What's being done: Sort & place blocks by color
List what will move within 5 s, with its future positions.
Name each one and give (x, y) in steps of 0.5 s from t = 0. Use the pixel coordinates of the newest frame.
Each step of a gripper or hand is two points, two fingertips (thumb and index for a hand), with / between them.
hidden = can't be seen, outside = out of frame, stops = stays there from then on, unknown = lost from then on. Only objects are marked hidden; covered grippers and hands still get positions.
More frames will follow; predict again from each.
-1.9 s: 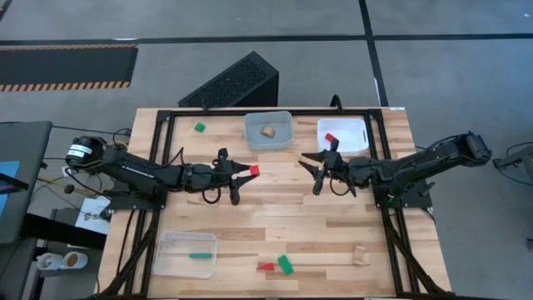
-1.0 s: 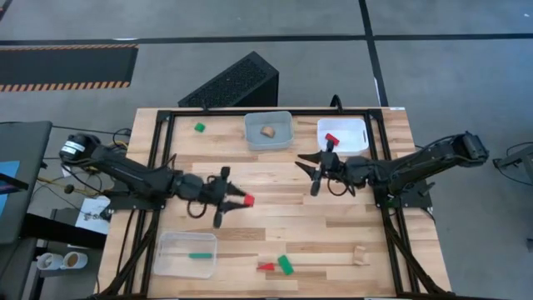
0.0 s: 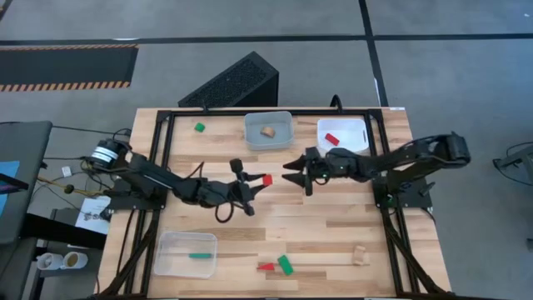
small red block: (267, 180) (269, 183) (268, 181) (275, 158) (302, 147) (327, 143) stops
robot's left gripper: (266, 176)/(267, 181) (269, 179)/(270, 184) (267, 179)/(268, 184) (254, 165)/(263, 182) (252, 168)/(256, 184) (253, 169)/(257, 185) (253, 171)/(257, 187) (254, 175)/(257, 191) (253, 180)/(255, 195) stops
robot's right gripper: (281, 177)/(282, 168) (268, 187)/(265, 178) (265, 181)/(263, 178) (269, 161)/(268, 157) (314, 127)/(319, 124) (331, 132)/(337, 129) (323, 138)/(334, 130) (320, 185)/(322, 170) (347, 227)/(349, 212) (366, 254)/(369, 238) (361, 256)/(364, 241)

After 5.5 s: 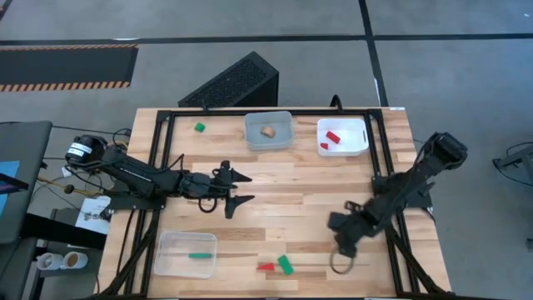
robot's left gripper: (252, 180)/(255, 195) (251, 178)/(254, 194) (250, 176)/(254, 191) (250, 175)/(254, 190) (248, 175)/(253, 189) (246, 188)/(250, 200) (251, 195)/(253, 207) (243, 154)/(249, 163) (214, 128)/(222, 135) (198, 126)/(206, 134) (192, 121)/(198, 130)
robot's right gripper: (340, 235)/(340, 233) (298, 187)/(298, 187) (284, 125)/(285, 124) (268, 126)/(269, 125) (274, 130)/(278, 123) (293, 154)/(296, 148) (299, 157)/(300, 150) (299, 158)/(300, 151) (298, 157)/(300, 150) (298, 169)/(298, 162) (298, 175)/(299, 168)

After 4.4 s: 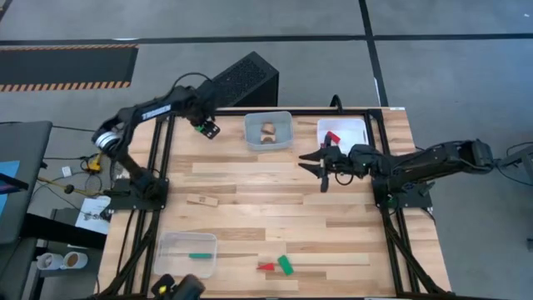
human hand: outside outside outside (160, 291)/(167, 281) (157, 288)/(164, 277) (158, 286)/(166, 274) (161, 286)/(168, 274) (157, 283)/(163, 271) (157, 283)/(164, 270) (154, 288)/(163, 277) (152, 292)/(162, 283)
robot's left gripper: (200, 123)/(208, 130) (194, 124)/(201, 132) (200, 122)/(205, 131) (205, 118)/(208, 128) (202, 118)/(204, 128) (202, 115)/(205, 127) (206, 120)/(208, 133) (198, 119)/(200, 131) (197, 122)/(197, 134) (198, 127)/(198, 131) (208, 118)/(210, 123)
robot's right gripper: (298, 164)/(299, 157) (298, 176)/(298, 169) (298, 175)/(299, 168) (298, 177)/(299, 170) (299, 178)/(299, 171) (299, 178)/(299, 171) (299, 178)/(300, 171) (299, 179)/(300, 172) (299, 178)/(300, 171) (299, 178)/(300, 171) (299, 172)/(300, 165)

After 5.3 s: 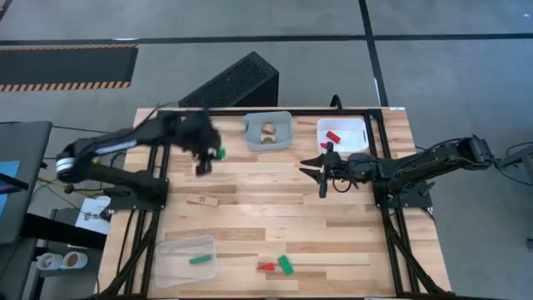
green cube: (219, 153) (206, 208) (204, 227) (203, 238) hidden hidden hidden hidden (187, 230) stops
clear plastic container: (186, 261) (186, 261) (185, 268) (184, 271) (184, 266) (183, 261) (184, 255) (185, 250) stops
robot's left gripper: (219, 150)/(220, 155) (206, 205)/(206, 211) (202, 240)/(201, 246) (204, 241)/(203, 247) (178, 264)/(177, 270) (180, 241)/(180, 248) (187, 227)/(188, 233) (190, 228)/(192, 243) (213, 202)/(216, 216) (220, 176)/(222, 187) (224, 189)/(225, 200)
robot's right gripper: (299, 169)/(300, 162) (298, 167)/(300, 160) (298, 167)/(300, 161) (298, 162)/(300, 156) (298, 164)/(300, 157) (298, 165)/(300, 159) (298, 166)/(300, 159) (298, 166)/(300, 160) (298, 166)/(300, 160) (290, 184)/(290, 176) (270, 189)/(271, 179)

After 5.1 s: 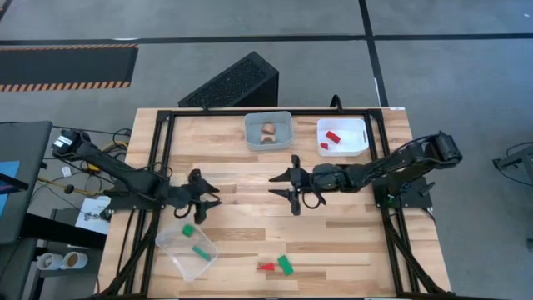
long wooden block: (202, 200) hidden (202, 200) (215, 193) (228, 186) (241, 178) (243, 180) (246, 182) (247, 178) (249, 171) (251, 157)
robot's left gripper: (220, 191)/(222, 202) (211, 196)/(213, 206) (210, 197)/(210, 207) (224, 195)/(224, 199) (246, 179)/(246, 184) (244, 176)/(244, 181) (245, 174)/(245, 179) (248, 179)/(248, 184) (250, 181)/(249, 186) (248, 169)/(249, 180) (240, 158)/(243, 169)
robot's right gripper: (268, 190)/(269, 180) (267, 193)/(268, 181) (267, 188)/(268, 177) (267, 186)/(268, 175) (266, 180)/(268, 170) (265, 179)/(267, 167) (259, 190)/(260, 175) (244, 193)/(245, 178) (244, 193)/(243, 183) (246, 173)/(246, 168) (260, 141)/(262, 137)

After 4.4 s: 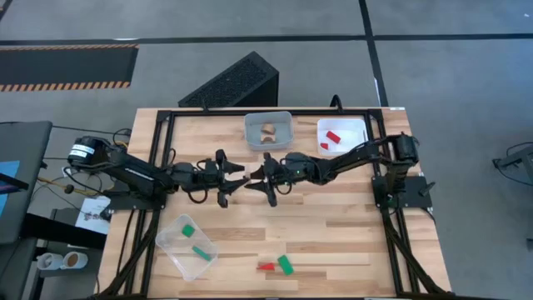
long wooden block: (248, 174) (251, 160) (253, 145) (255, 133) stops
robot's left gripper: (249, 172)/(250, 182) (241, 160)/(243, 171) (237, 151)/(241, 162) (237, 152)/(241, 163) (236, 149)/(240, 159) (237, 151)/(241, 161) (237, 152)/(241, 161) (237, 152)/(242, 161) (238, 153)/(242, 162) (237, 152)/(242, 161) (240, 158)/(243, 168)
robot's right gripper: (244, 180)/(244, 175) (257, 147)/(259, 143) (272, 133)/(278, 127) (264, 151)/(270, 141) (276, 219)/(276, 207) (281, 250)/(279, 239) (292, 259)/(291, 250) (294, 255)/(292, 248) (280, 255)/(277, 248) (265, 232)/(265, 225) (253, 225)/(253, 218)

